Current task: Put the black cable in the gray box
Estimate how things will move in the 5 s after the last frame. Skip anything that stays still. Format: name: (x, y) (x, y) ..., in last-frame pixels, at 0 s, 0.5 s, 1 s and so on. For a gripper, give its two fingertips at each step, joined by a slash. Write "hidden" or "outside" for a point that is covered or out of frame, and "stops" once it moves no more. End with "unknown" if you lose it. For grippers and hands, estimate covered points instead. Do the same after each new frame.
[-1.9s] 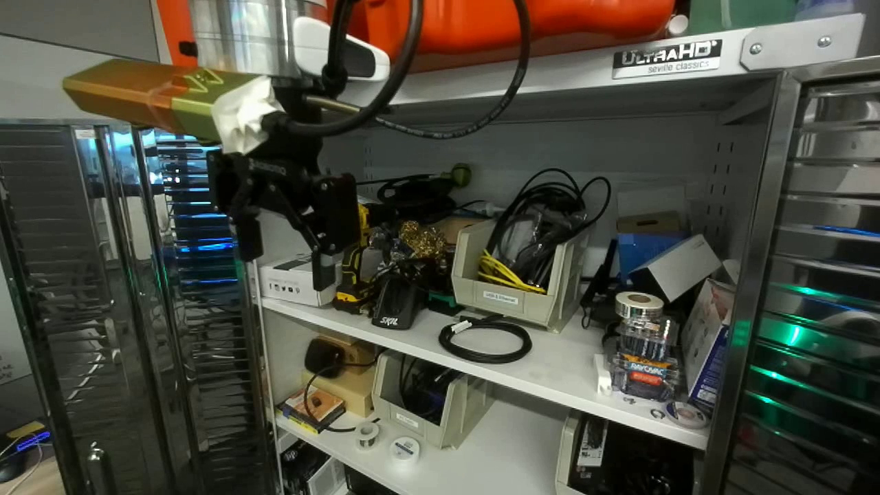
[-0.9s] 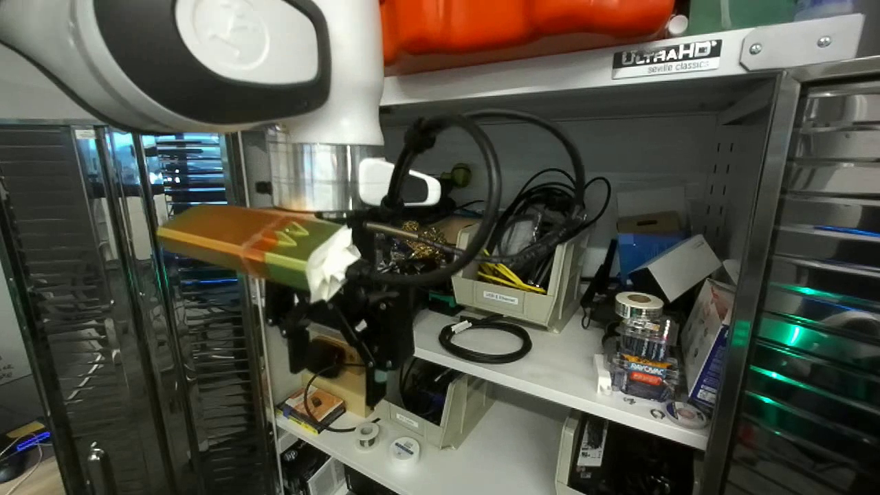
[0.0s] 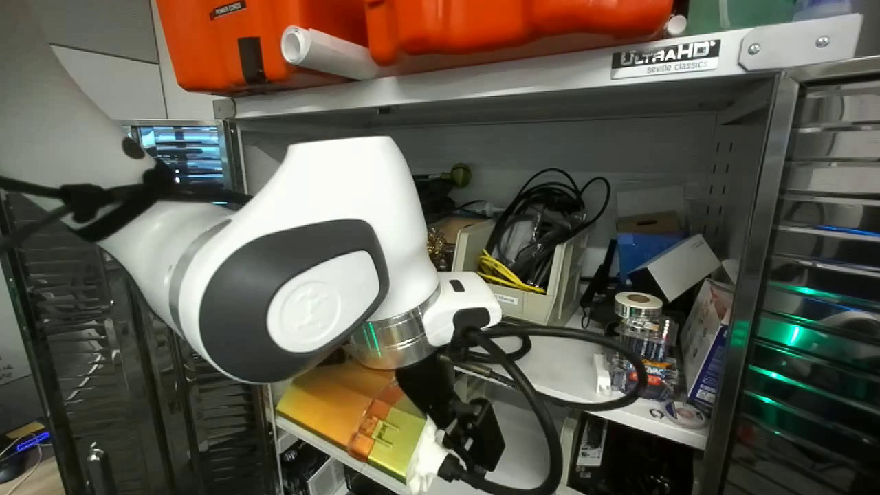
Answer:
coiled black cable: (485, 340) (485, 340) (485, 340) (485, 340) (485, 340) (487, 340) (487, 340) (476, 334) (468, 326) (473, 306) (500, 272)
gripper: (477, 477)/(410, 447) (506, 398)/(454, 366) (513, 365)/(473, 329) (522, 357)/(490, 317) (510, 369)/(485, 327) (507, 382)/(486, 341) (500, 384)/(490, 363) (488, 370)/(486, 366) (483, 361)/(480, 357) (477, 327)/(473, 323) (512, 287)/(508, 283)

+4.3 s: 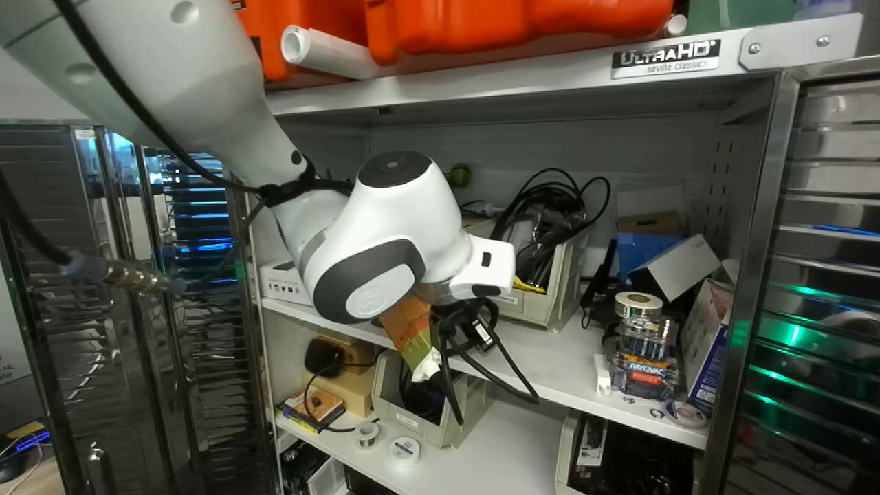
coiled black cable: (463, 318) (491, 283) (519, 249) (546, 217) stops
gripper: (480, 345)/(477, 341) (495, 295)/(491, 291) (533, 267)/(529, 263) (545, 236)/(541, 233) (550, 237)/(547, 234) (550, 239)/(542, 232) (546, 239)/(517, 217) (535, 232)/(499, 209) (505, 245)/(467, 225) (464, 277)/(423, 260) (428, 305)/(389, 284)

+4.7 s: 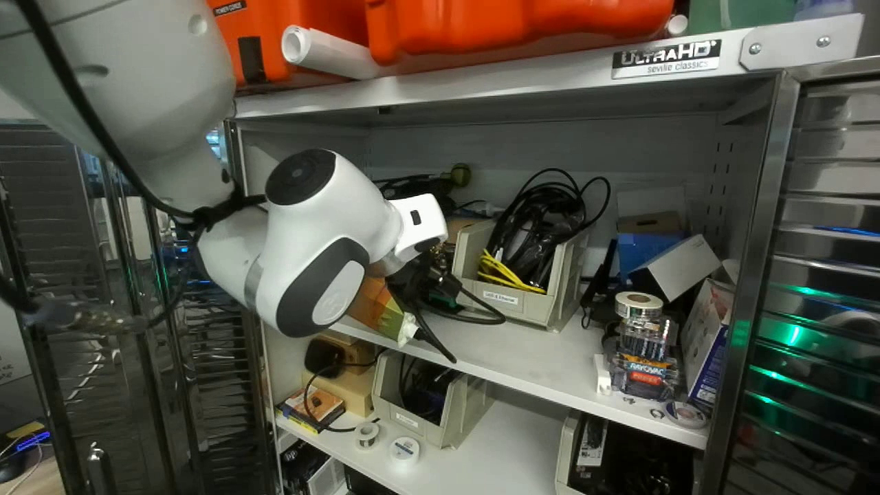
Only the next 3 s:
gripper: (449, 291)/(408, 273) (424, 306)/(386, 282) (384, 320)/(353, 289) (313, 287)/(282, 253) (234, 234)/(198, 210) (198, 224)/(140, 204) (197, 222)/(130, 200)

